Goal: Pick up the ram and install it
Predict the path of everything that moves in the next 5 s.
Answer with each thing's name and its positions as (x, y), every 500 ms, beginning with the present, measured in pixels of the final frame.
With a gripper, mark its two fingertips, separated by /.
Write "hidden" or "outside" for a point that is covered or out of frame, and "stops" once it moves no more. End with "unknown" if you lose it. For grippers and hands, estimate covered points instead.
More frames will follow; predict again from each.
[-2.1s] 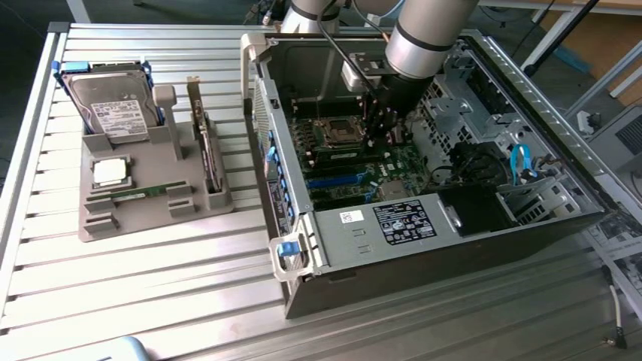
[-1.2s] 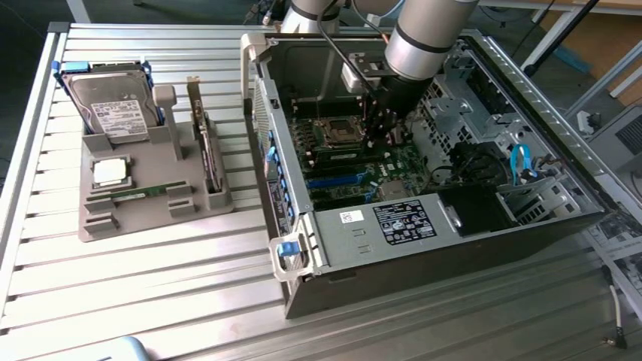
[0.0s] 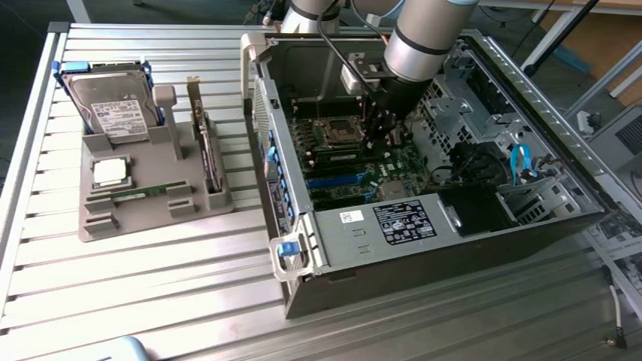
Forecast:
black robot gripper: (366, 155)/(365, 151) (366, 156)/(365, 151) (367, 157)/(365, 150) (368, 158)/(364, 148) (369, 156)/(365, 146) (370, 153)/(366, 143) (372, 150)/(368, 140) (373, 147)/(369, 137) (375, 144)/(371, 134) (376, 141)/(372, 131) (378, 138)/(374, 128)

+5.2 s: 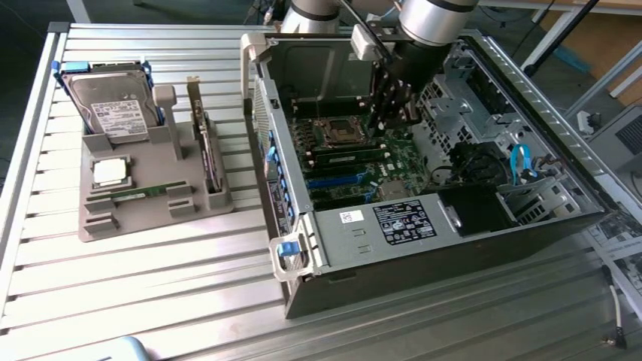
black robot gripper: (378, 137)/(374, 127) (380, 135)/(376, 124) (381, 131)/(377, 121) (382, 128)/(378, 118) (383, 126)/(379, 116) stops

